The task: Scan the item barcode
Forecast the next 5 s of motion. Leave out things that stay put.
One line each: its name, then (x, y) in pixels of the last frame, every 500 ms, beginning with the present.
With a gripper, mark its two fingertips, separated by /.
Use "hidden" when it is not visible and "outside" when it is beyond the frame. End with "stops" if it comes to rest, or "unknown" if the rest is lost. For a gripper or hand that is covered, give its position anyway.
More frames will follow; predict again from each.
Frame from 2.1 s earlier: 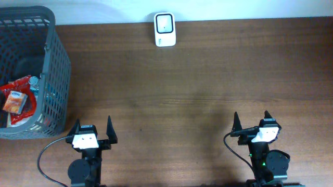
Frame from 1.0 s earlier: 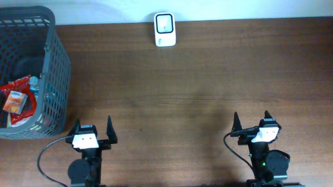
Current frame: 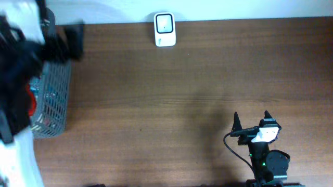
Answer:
blue mouthwash bottle: (42, 90) (42, 90) (42, 90) (42, 90) (27, 61) (41, 26) (174, 51) (195, 68) (207, 68) stops
robot's left gripper: (40, 18)/(81, 22) outside (27, 92)/(38, 72) (41, 98)/(49, 85) (40, 92)/(45, 85) (2, 17)/(7, 6) (170, 54)/(180, 52) (192, 74)/(201, 75) (196, 69)/(212, 70) (198, 63)/(217, 63) (115, 22)/(144, 10)

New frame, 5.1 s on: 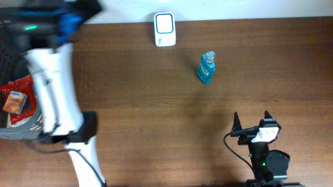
small orange box: (15, 102) (15, 102) (15, 102) (54, 88) (102, 71) (150, 54) (176, 60) (189, 68) stops
red snack packet: (19, 99) (19, 99) (19, 99) (19, 99) (19, 99) (19, 99) (19, 99) (19, 99) (19, 99) (18, 97) (10, 73)
robot's left gripper: (64, 20)/(91, 2) outside/(6, 62) (14, 106)/(31, 98) (20, 107)/(20, 107) outside (143, 34)/(143, 34) (179, 68)/(192, 66) (115, 23)/(132, 16) outside (20, 109)/(38, 99) (21, 97)/(21, 97)

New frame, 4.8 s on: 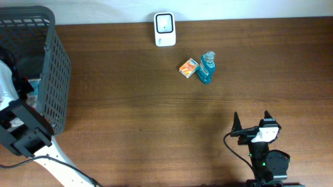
red snack packet: (16, 95) (1, 42) (125, 51) (155, 64) (160, 73) stops
white bag with blue trim: (24, 104) (24, 104) (24, 104) (24, 104) (24, 104) (24, 104) (24, 104) (24, 104) (43, 91) (92, 60) (124, 68)
robot's left gripper: (23, 106)/(23, 106) outside (135, 45)/(135, 45) (157, 73)/(157, 73) (152, 54)/(164, 55) outside (6, 94)/(32, 85) (27, 102)/(48, 97) (29, 84)/(29, 84) (50, 3)/(50, 3) (150, 72)/(150, 72)

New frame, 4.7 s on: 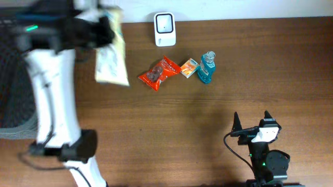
white bag with blue trim: (111, 48) (133, 81) (141, 97) stops
small black and red packet: hidden (49, 122) (49, 122) (49, 122) (50, 121) (52, 120) (53, 120) (12, 33) (85, 34) (154, 65) (178, 99)
robot's left gripper: (116, 40)/(116, 40) (151, 84)/(151, 84) (136, 39)/(152, 37) outside (35, 110)/(49, 99) (46, 125)/(62, 116) (50, 125)/(56, 121) (36, 87)/(36, 87) (79, 10)/(79, 10) (160, 76)/(161, 76) (130, 45)/(157, 46)

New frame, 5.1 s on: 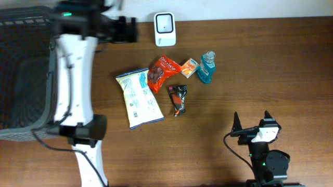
robot's left gripper: (110, 37)/(138, 35) (89, 42)/(89, 42) (67, 97)/(67, 97) (47, 99)/(47, 99) (44, 45)/(73, 35) (18, 61)/(43, 40) (3, 67)/(30, 44) stops
robot's right gripper: (237, 113)/(264, 112) (237, 113)/(264, 112) (237, 113)/(264, 112) (237, 113)/(264, 112) (237, 113)/(264, 112) (225, 116)/(249, 107) (223, 99)/(245, 89) (208, 63)/(232, 67) (202, 52)/(220, 62) (204, 52)/(218, 59) (210, 54)/(216, 57)

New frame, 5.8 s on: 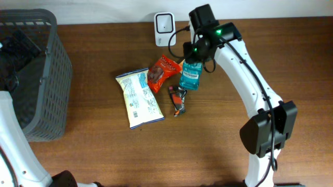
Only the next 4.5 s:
blue mouthwash bottle: (191, 71) (194, 80) (195, 79) (194, 76) (189, 70) (189, 68) (196, 73) (200, 73) stops
small orange box: (188, 66) (188, 66) (187, 66) (186, 66) (185, 64) (184, 62) (184, 60) stops
robot's right gripper: (189, 58)/(193, 57) (186, 71)/(201, 65) (193, 73)/(211, 70) (192, 77)/(206, 74) (191, 72)/(198, 71) (185, 58)/(190, 58) (194, 72)/(201, 71) (189, 68)/(215, 65) (203, 81)/(230, 79) (199, 82)/(226, 81)

